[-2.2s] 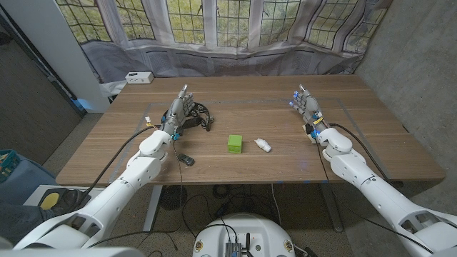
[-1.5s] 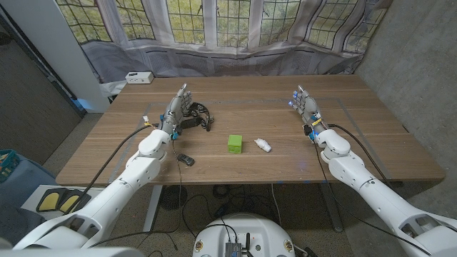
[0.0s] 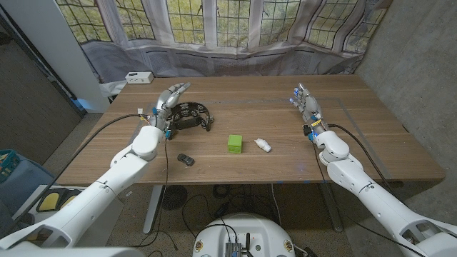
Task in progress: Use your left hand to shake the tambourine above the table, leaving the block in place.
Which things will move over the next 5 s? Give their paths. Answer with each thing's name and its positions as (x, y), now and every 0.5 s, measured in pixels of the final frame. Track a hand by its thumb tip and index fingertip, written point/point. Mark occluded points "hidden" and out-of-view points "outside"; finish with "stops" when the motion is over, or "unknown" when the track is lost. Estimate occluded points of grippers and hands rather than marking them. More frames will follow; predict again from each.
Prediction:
left robot hand: (188, 85)/(183, 84) (189, 86)/(180, 82) (191, 89)/(178, 81) (192, 94)/(179, 83) (192, 100)/(180, 88) (191, 103)/(180, 92) (190, 107)/(179, 94) (187, 111)/(182, 96) (188, 114)/(185, 101) (188, 117)/(189, 105) (189, 120)/(192, 109)

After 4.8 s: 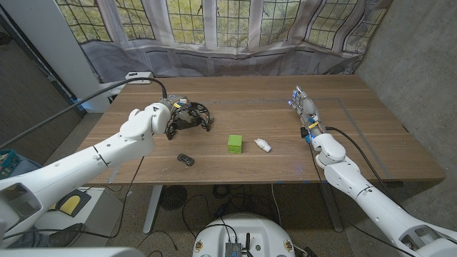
left robot hand: (189, 119)/(191, 108) (190, 122)/(194, 111) (191, 125)/(196, 114) (191, 126)/(199, 116) (190, 127)/(199, 118) (190, 128)/(198, 119) (189, 128)/(197, 120) (190, 128)/(196, 120) (191, 127)/(197, 119) (191, 126)/(196, 118) (189, 121)/(194, 112)

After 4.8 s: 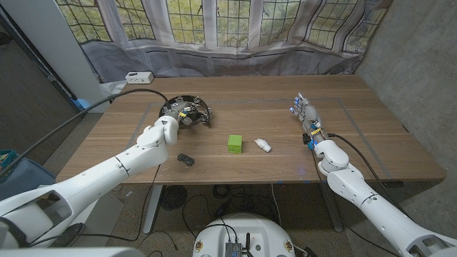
black tambourine: (185, 112) (183, 106) (181, 98) (180, 88) (179, 77) (178, 67) (171, 63) (148, 77) (126, 78) (159, 75) (193, 73)
left robot hand: (190, 124)/(195, 115) (188, 116)/(193, 109) (186, 110)/(191, 101) (185, 101)/(190, 91) (184, 92)/(189, 82) (183, 84)/(188, 72) (177, 78)/(179, 64) (157, 85)/(145, 75) (135, 81)/(118, 76) (164, 82)/(155, 75) (192, 83)/(192, 74)

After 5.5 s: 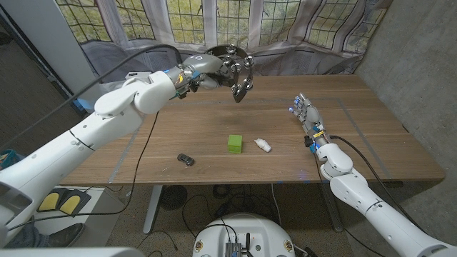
black tambourine: (227, 71) (223, 81) (218, 61) (189, 45) (163, 59) (137, 73) (125, 78) (146, 64) (185, 57) (220, 73) (217, 83)
left robot hand: (221, 84)/(228, 72) (217, 93)/(225, 82) (214, 77)/(222, 64) (190, 64)/(188, 47) (167, 70)/(159, 61) (143, 76)/(130, 75) (134, 78)/(116, 79) (155, 70)/(139, 63) (190, 70)/(184, 56) (216, 87)/(222, 73) (213, 96)/(220, 84)

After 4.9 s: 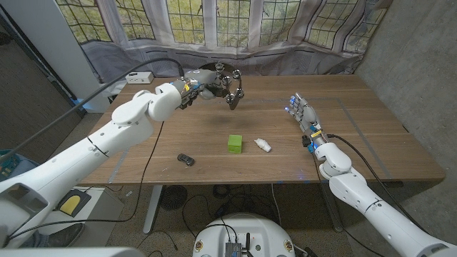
black tambourine: (218, 84) (214, 83) (210, 82) (210, 86) (210, 92) (212, 96) (216, 101) (220, 107) (221, 113) (221, 116) (221, 117)
left robot hand: (214, 96)/(221, 84) (210, 95)/(217, 83) (206, 94)/(213, 82) (206, 98)/(213, 86) (206, 103)/(213, 91) (208, 107)/(216, 96) (212, 112)/(220, 101) (216, 117)/(224, 107) (218, 122)/(226, 112) (218, 125)/(227, 114) (218, 126)/(228, 116)

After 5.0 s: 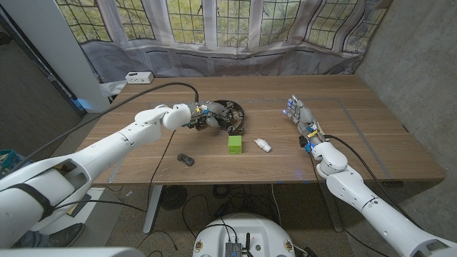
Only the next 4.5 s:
left robot hand: (218, 126)/(228, 116) (218, 127)/(227, 116) (218, 127)/(227, 116) (218, 128)/(226, 117) (218, 128)/(226, 117) (218, 128)/(227, 116) (218, 125)/(226, 114) (218, 119)/(222, 108) (219, 112)/(218, 101) (217, 105)/(212, 94)

